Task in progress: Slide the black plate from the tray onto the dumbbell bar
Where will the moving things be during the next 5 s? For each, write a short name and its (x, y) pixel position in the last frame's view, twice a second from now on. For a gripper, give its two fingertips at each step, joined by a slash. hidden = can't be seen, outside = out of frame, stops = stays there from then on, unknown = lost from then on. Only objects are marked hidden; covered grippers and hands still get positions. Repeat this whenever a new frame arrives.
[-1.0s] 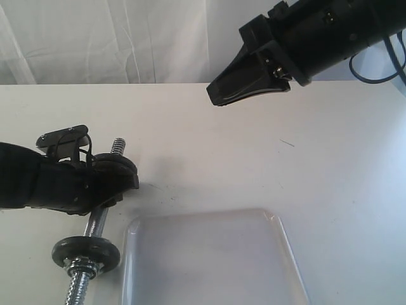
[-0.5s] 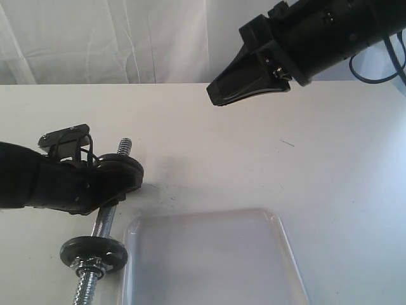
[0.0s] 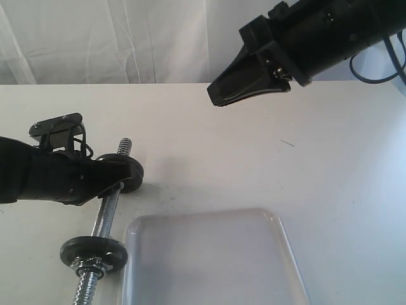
dumbbell bar with black plates: (105, 220) (95, 217) stops
robot's left gripper: (92, 191)/(117, 184) (92, 184)/(99, 183) (97, 183)/(100, 183) (97, 178)/(99, 178) (87, 149)/(89, 148) outside outside stops
robot's right gripper: (211, 97)/(211, 97) (214, 100)/(214, 100) (214, 101)/(214, 101) (214, 101)/(214, 101) (216, 102)/(216, 102) (265, 93)/(266, 93) (332, 67)/(332, 66) (391, 83)/(391, 83) outside outside outside

